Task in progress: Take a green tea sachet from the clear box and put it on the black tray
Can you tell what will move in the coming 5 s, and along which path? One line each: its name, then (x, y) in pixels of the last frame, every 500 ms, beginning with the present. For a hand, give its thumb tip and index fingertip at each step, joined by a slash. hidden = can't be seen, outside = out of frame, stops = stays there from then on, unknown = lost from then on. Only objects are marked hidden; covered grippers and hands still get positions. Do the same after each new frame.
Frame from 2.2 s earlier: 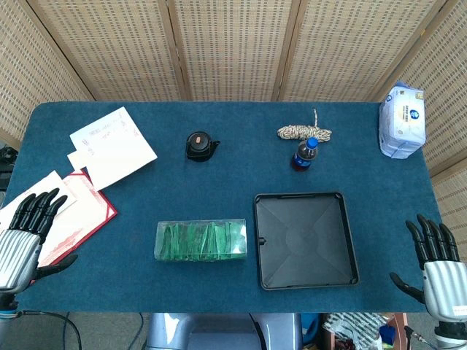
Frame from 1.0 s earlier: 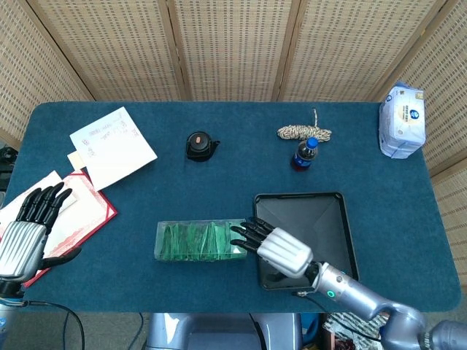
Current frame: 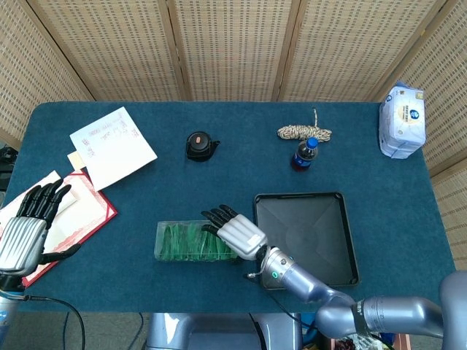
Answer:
clear plastic box lid: (201, 237) (198, 235) (195, 228) (194, 214) (196, 203) stops
left robot hand: (80, 245)/(70, 186) (78, 245)/(68, 185) (76, 243)/(64, 183) (72, 241)/(59, 181) (72, 239)/(58, 179) (75, 240)/(63, 180) (78, 242)/(67, 181) stops
right robot hand: (232, 262)/(201, 228) (221, 254)/(200, 230) (212, 238)/(199, 222) (207, 213)/(198, 197) (205, 196)/(198, 179) (201, 208)/(184, 184) (197, 228)/(187, 218) (199, 237)/(192, 230) (203, 242)/(196, 235) (206, 246)/(199, 239) (207, 243)/(201, 237)

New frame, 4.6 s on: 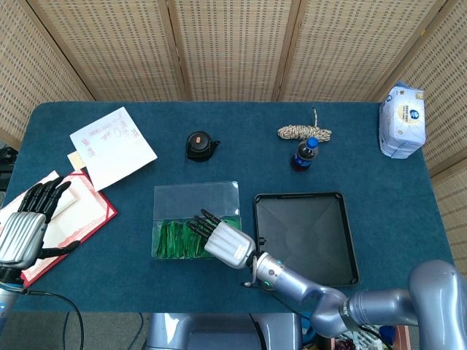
green tea sachet: (206, 238) (206, 238) (206, 238) (206, 238) (206, 238) (206, 238) (207, 239) (224, 230) (272, 222) (294, 229) (285, 242)
right robot hand: (206, 246)/(199, 239) (207, 243)/(201, 236) (207, 242)/(202, 236) (207, 242)/(202, 236) (205, 241)/(201, 236) (203, 241)/(200, 237) (202, 240)/(198, 236) (217, 225)/(212, 221) (268, 218)/(263, 214) (291, 222)/(285, 217) (326, 233)/(305, 193)

